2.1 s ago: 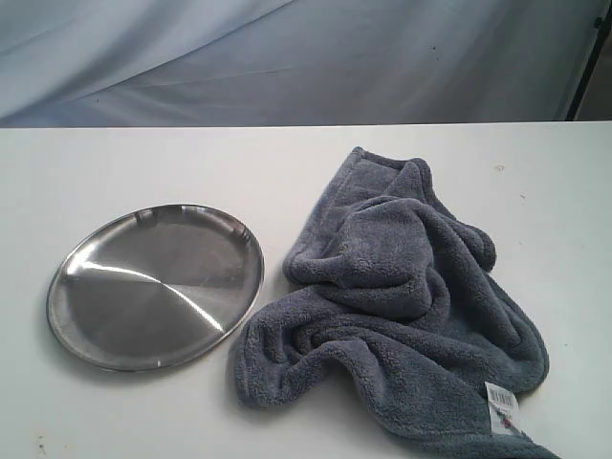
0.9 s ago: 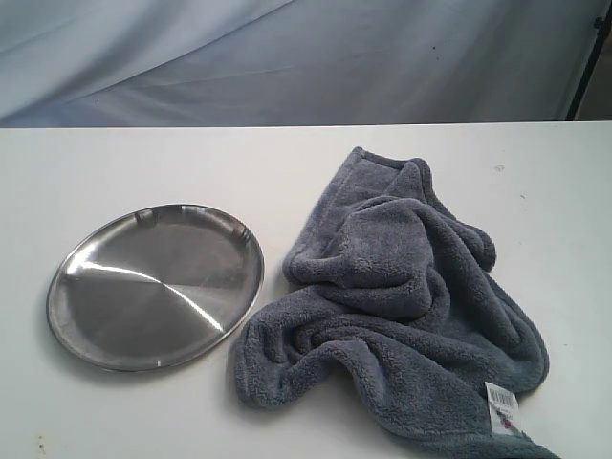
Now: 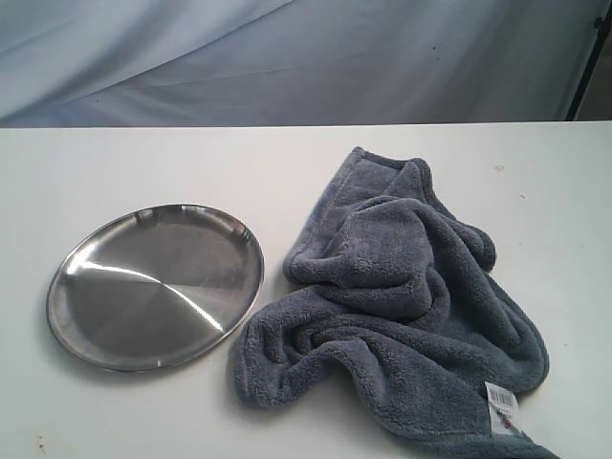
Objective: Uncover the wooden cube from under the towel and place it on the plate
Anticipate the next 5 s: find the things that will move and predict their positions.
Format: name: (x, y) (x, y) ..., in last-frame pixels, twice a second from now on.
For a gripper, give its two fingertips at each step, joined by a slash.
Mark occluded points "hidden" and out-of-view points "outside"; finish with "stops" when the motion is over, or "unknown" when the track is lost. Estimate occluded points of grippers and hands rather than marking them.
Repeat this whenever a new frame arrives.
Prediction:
robot's right gripper: outside outside outside outside outside outside outside outside (572, 183)/(572, 183) (520, 237)/(520, 237) (484, 243)/(484, 243)

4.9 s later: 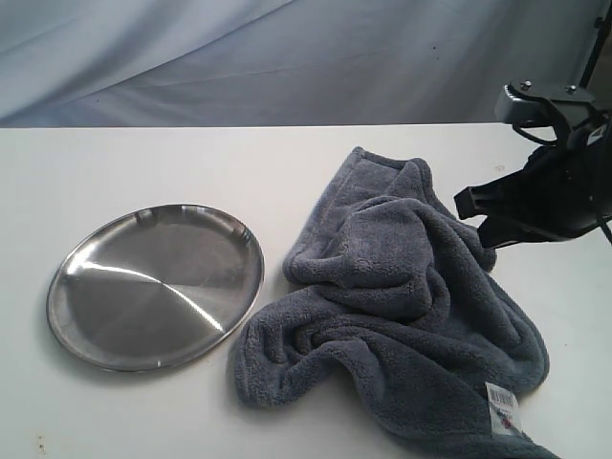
robot's right gripper: (487, 238)/(487, 238) (436, 259)/(436, 259) (462, 281)/(462, 281) (456, 222)/(456, 222) (340, 172)/(340, 172) (340, 298)/(340, 298) (478, 291)/(478, 291) (470, 207)/(470, 207) (362, 191)/(362, 191) (286, 272)/(286, 272) (358, 356)/(358, 356)

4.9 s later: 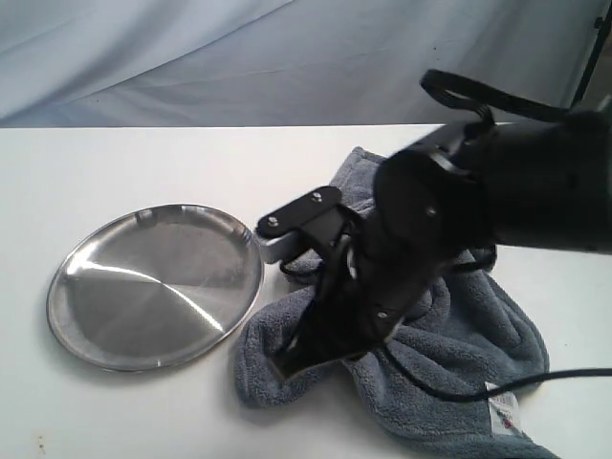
robot's right gripper: (327, 348)/(327, 348) (462, 283)/(462, 283) (469, 204)/(469, 204) (334, 198)/(334, 198) (268, 313)/(268, 313) (427, 337)/(427, 337) (471, 200)/(471, 200) (328, 212)/(328, 212) (274, 326)/(274, 326) (390, 369)/(390, 369) (487, 264)/(487, 264)

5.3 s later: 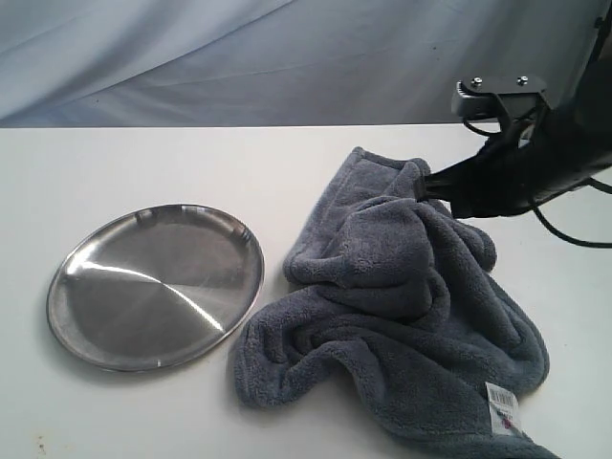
robot's right gripper: (457, 209)/(457, 209) (336, 194)/(336, 194) (238, 294)/(238, 294) (379, 355)/(379, 355) (431, 272)/(431, 272) (391, 238)/(391, 238) (365, 209)/(365, 209) (367, 198)/(369, 198) (347, 227)/(393, 207) (350, 255)/(390, 234) (366, 247)/(375, 242)

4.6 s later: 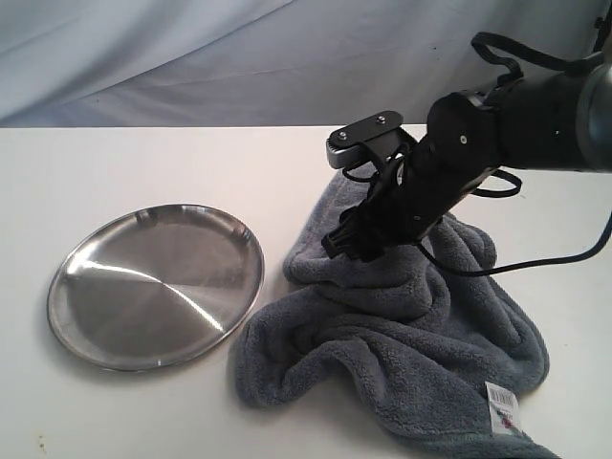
grey-blue towel: (398, 310) (398, 310) (399, 310) (399, 310) (399, 310) (401, 309) (401, 308) (401, 308) (401, 311) (400, 319) (399, 327)
robot's right gripper: (350, 254)/(389, 234) (369, 246)/(372, 245) (375, 244)/(375, 244) (358, 247)/(389, 229) (360, 262)/(390, 242) (374, 255)/(375, 255) (384, 196)/(425, 179) (375, 218)/(410, 204) (395, 201)/(397, 200) (399, 159)/(401, 157) (413, 293)/(416, 291)

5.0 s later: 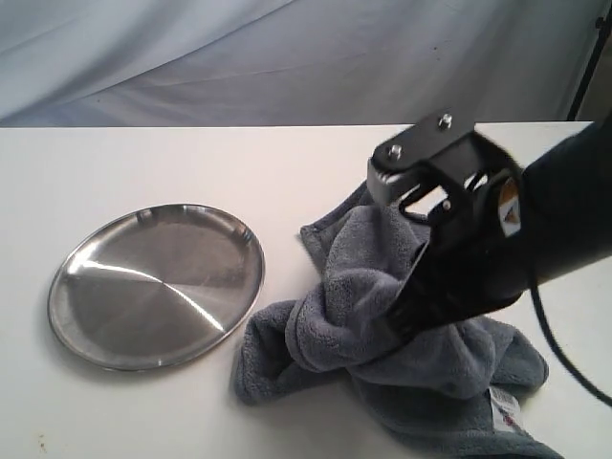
grey-blue towel: (399, 327) (399, 330) (399, 330) (399, 330) (398, 334) (396, 344) (394, 354) (394, 350) (395, 350) (393, 357) (392, 365)
robot's right gripper: (413, 293)/(416, 291) (383, 348)/(415, 326) (361, 208)/(408, 191) (364, 213)/(405, 195) (402, 220)/(403, 220) (415, 382)/(416, 381) (362, 309)/(398, 294) (368, 187)/(404, 183) (368, 247)/(402, 239) (418, 292)/(453, 284) (460, 324)/(498, 322)

